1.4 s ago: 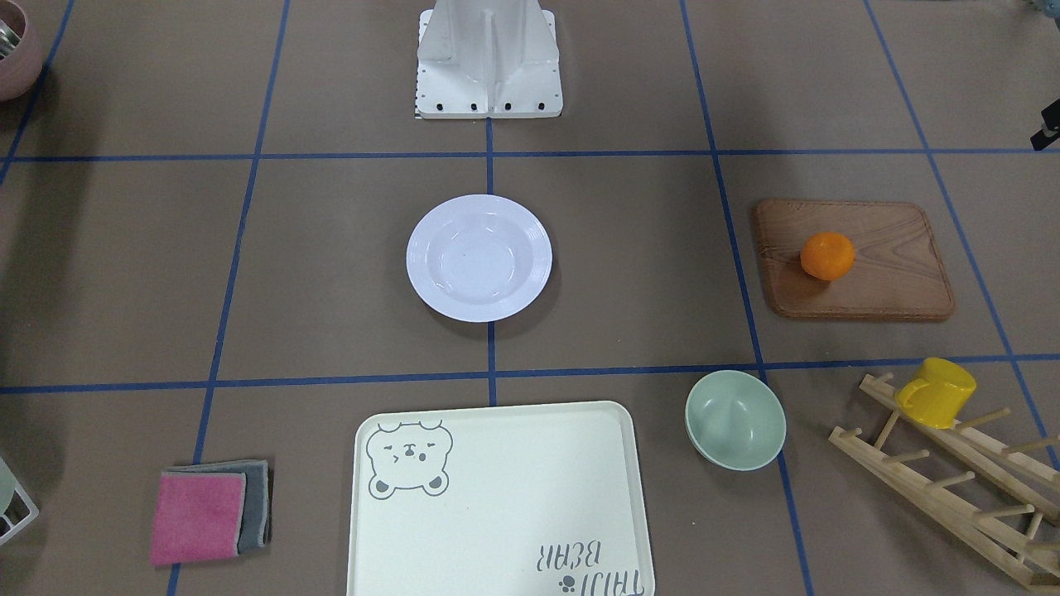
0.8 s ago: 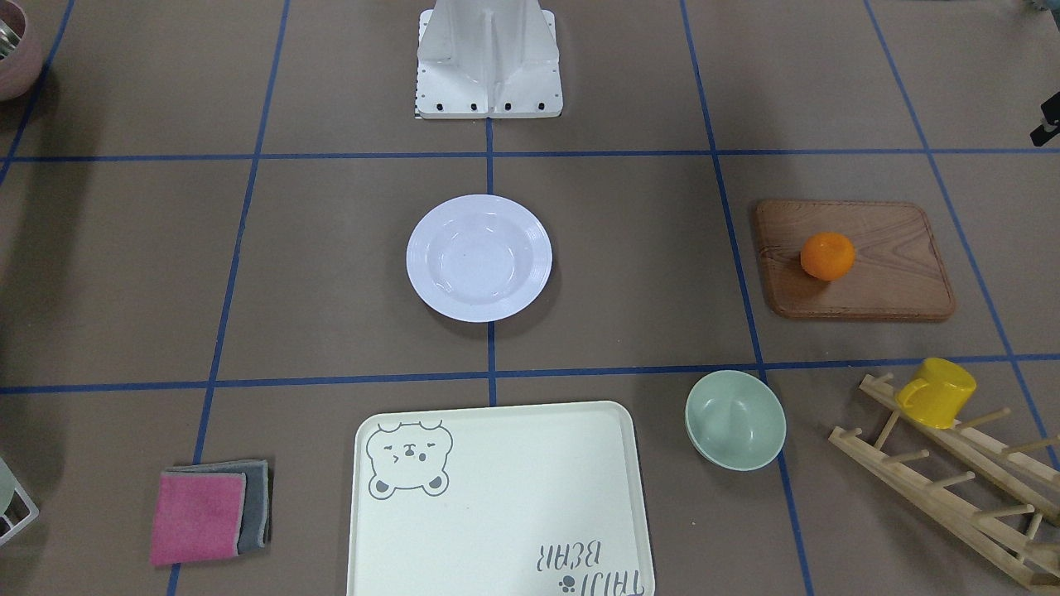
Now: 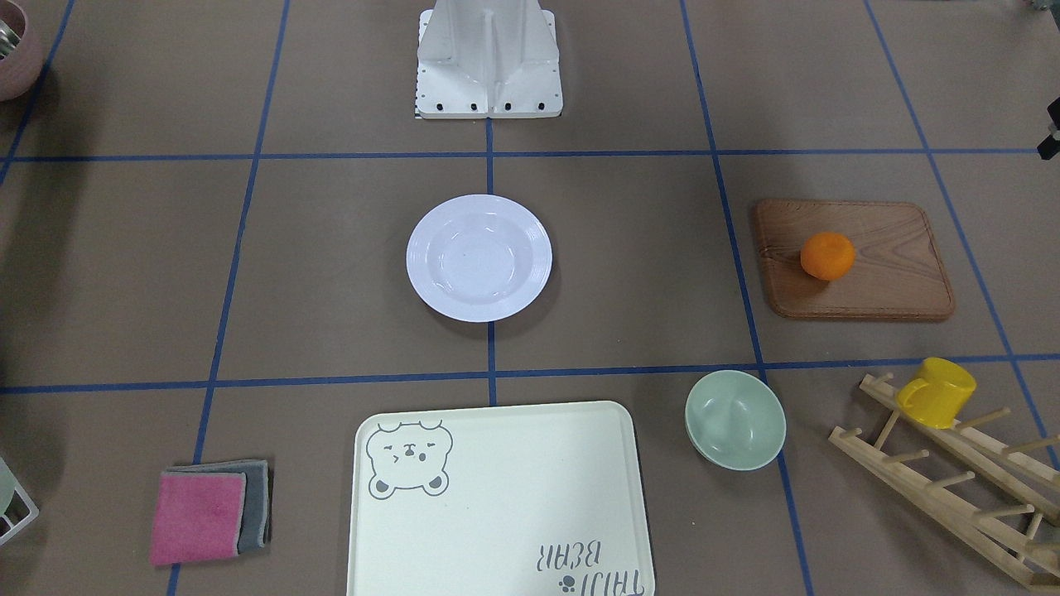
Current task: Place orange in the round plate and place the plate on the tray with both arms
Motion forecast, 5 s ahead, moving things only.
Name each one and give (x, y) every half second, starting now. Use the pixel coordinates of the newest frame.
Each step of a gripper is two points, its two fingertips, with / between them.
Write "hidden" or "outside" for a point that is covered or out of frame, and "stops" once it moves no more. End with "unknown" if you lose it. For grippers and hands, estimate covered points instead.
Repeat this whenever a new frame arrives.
orange: (826, 255) (826, 255) (826, 255) (826, 255) (824, 255) (822, 255) (717, 250) (610, 245) (550, 244) (505, 245) (484, 245)
robot's left gripper: outside/(1043, 158) (1044, 203)/(974, 184) (927, 248)/(866, 235) (867, 256)/(811, 246) (855, 259)/(799, 249) (844, 261)/(794, 251) (796, 265)/(750, 256) (640, 251)/(593, 245) (530, 246)/(484, 245) (505, 242)/(456, 243) (521, 247)/(462, 245)
robot's right gripper: outside outside outside outside outside outside (2, 212)/outside (34, 224)/outside (125, 244)/(62, 247) (224, 250)/(165, 251) (295, 237)/(243, 240)

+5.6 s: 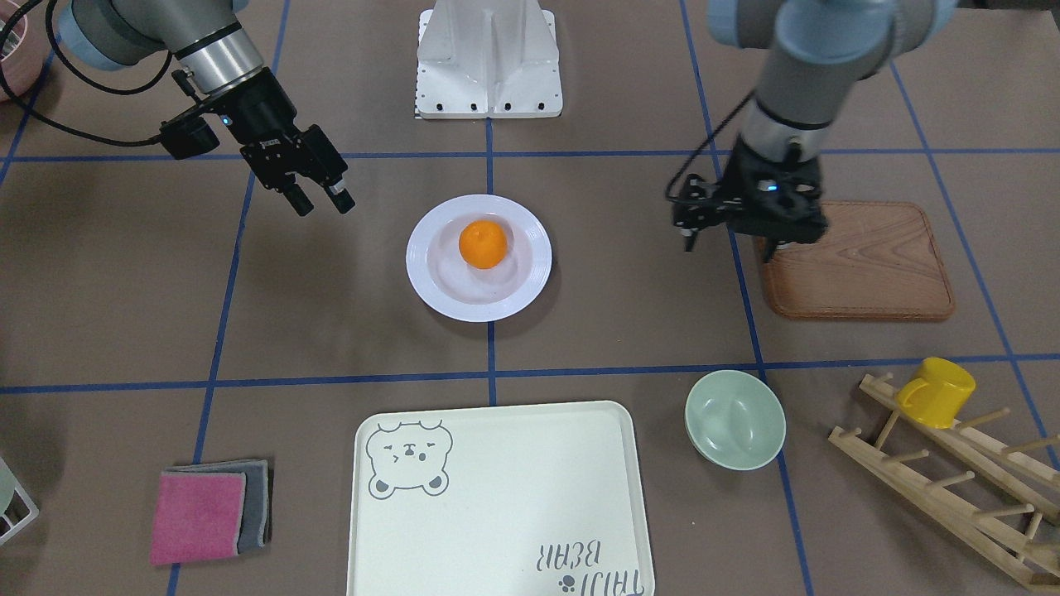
orange: (484, 243) (484, 243) (484, 243) (484, 243) (484, 243) (484, 243) (485, 249) (488, 262) (485, 293) (481, 324) (478, 368)
white round plate: (479, 257) (479, 257) (479, 257) (479, 257) (479, 257) (479, 257) (481, 259) (485, 265) (485, 284) (485, 303) (484, 337)
robot's left gripper: (760, 259)/(691, 248) (1038, 246)/(959, 230) outside outside outside stops
robot's right gripper: (348, 208)/(310, 212) (367, 185)/(337, 191) (389, 156)/(370, 164) (401, 151)/(388, 159) (414, 175)/(402, 178) (429, 206)/(415, 207) (443, 228)/(431, 226) (442, 237)/(440, 236) (449, 240)/(448, 239) (440, 248)/(440, 248) (430, 297)/(430, 298)

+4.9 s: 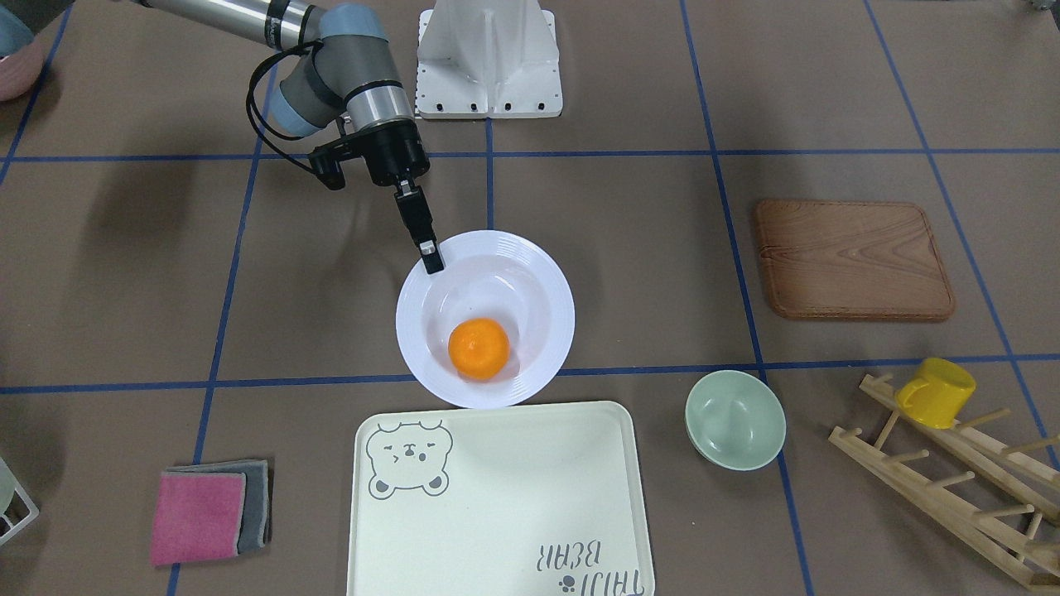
orange: (479, 348) (475, 434) (472, 520) (468, 557) (464, 541) (467, 536) stops
white round plate: (485, 318) (481, 401) (477, 484) (478, 522) (484, 513) stops
robot's right gripper: (435, 277)/(435, 277) (423, 384)/(423, 383) (448, 457)/(448, 456) (463, 454)/(463, 452) (483, 391)/(462, 375) (412, 393)/(363, 367) (206, 399)/(134, 388) outside outside outside outside

